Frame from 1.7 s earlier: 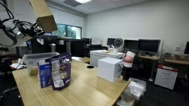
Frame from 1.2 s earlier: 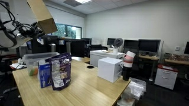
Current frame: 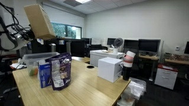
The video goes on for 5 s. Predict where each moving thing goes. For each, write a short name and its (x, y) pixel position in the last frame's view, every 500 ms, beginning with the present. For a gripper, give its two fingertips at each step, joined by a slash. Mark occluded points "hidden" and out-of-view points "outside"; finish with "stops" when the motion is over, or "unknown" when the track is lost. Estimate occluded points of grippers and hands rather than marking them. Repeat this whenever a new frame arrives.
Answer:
brown cardboard box: (40, 22) (39, 22) (39, 23) (41, 24) (44, 26) (46, 27) (48, 24) (49, 21) (49, 19) stops
gripper: (41, 21)/(47, 29) (38, 21)/(46, 28) (37, 19)/(46, 26) (35, 17)/(45, 24) (35, 17)/(45, 23) (36, 16)/(46, 22) (37, 15)/(48, 20) (37, 11)/(48, 16) (38, 9)/(48, 14) stops

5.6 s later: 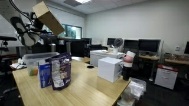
brown cardboard box: (48, 18) (48, 18) (46, 21) (49, 17) (51, 13) (51, 17) (50, 21) (48, 26) (48, 30) (49, 33) (48, 37)
gripper: (37, 9)/(48, 13) (37, 8)/(48, 12) (35, 12)/(46, 16) (38, 8)/(49, 12) (41, 2)/(51, 5) (42, 6)/(53, 11) (45, 8)/(54, 15) (47, 12)/(54, 20) (49, 16)/(54, 25) (51, 20)/(53, 29) (51, 23)/(51, 32)

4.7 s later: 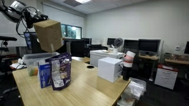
brown cardboard box: (49, 35) (48, 38) (47, 40) (44, 44) (49, 49) (54, 53) (56, 55) stops
gripper: (51, 22)/(52, 31) (51, 24)/(49, 33) (49, 26)/(47, 35) (46, 30)/(42, 38) (43, 33)/(39, 40) (42, 35)/(37, 42) (47, 35)/(43, 43) (44, 40)/(40, 43) (46, 40)/(42, 44) (55, 37)/(54, 43) (54, 31)/(57, 39)

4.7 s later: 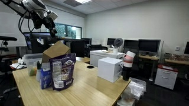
brown cardboard box: (56, 55) (56, 55) (56, 55) (56, 55) (55, 59) (53, 60) stops
gripper: (56, 33)/(56, 40) (52, 33)/(55, 40) (50, 36)/(54, 42) (55, 40)/(58, 45) (60, 44)/(61, 46) (60, 45)/(60, 45) (56, 41)/(58, 44) (47, 38)/(52, 45) (43, 41)/(49, 47) (42, 43)/(50, 48) (44, 45)/(52, 51)

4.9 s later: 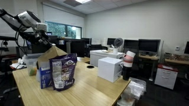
brown cardboard box: (53, 60) (52, 60) (50, 60) (54, 57) (59, 53) (64, 47) (61, 41) (59, 33) (59, 26) (56, 17) (52, 8)
gripper: (44, 45)/(52, 51) (46, 48)/(52, 52) (49, 51)/(51, 52) (52, 48)/(53, 49) (56, 44)/(57, 45) (60, 36)/(61, 37) (56, 29)/(56, 30) (51, 23)/(52, 23) (49, 16)/(50, 17) (45, 9)/(46, 10) (39, 2)/(40, 2)

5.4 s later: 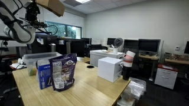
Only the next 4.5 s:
brown cardboard box: (48, 3) (44, 3) (43, 3) (43, 3) (45, 0) (43, 0) (41, 2) (45, 0) (46, 0) (50, 0)

